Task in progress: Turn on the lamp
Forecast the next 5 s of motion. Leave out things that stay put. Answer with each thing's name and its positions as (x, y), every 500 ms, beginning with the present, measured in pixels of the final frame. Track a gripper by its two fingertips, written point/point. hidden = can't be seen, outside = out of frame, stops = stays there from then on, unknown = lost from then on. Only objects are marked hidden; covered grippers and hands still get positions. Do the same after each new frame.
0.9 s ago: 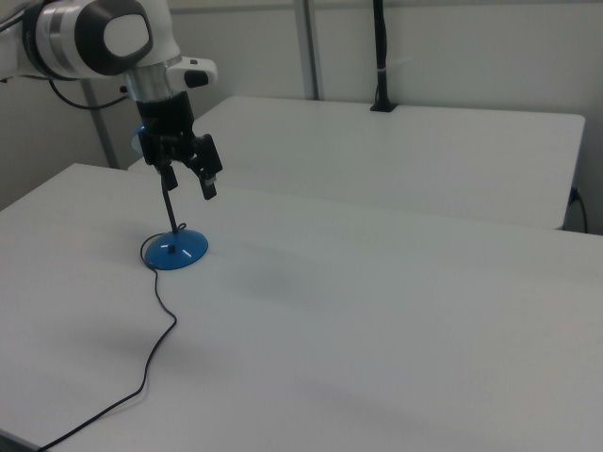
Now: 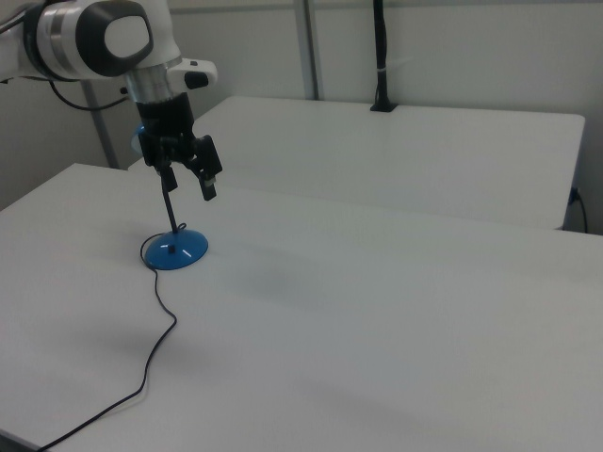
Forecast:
gripper: (211, 198)/(175, 190) (200, 202)/(187, 199) (193, 202)/(193, 202) (184, 211)/(184, 211) (177, 234)/(177, 234) (175, 245)/(174, 245) (173, 243)/(173, 243) (172, 245)/(171, 245) (173, 243)/(173, 244) (169, 247)/(168, 247) (187, 217)/(175, 216)

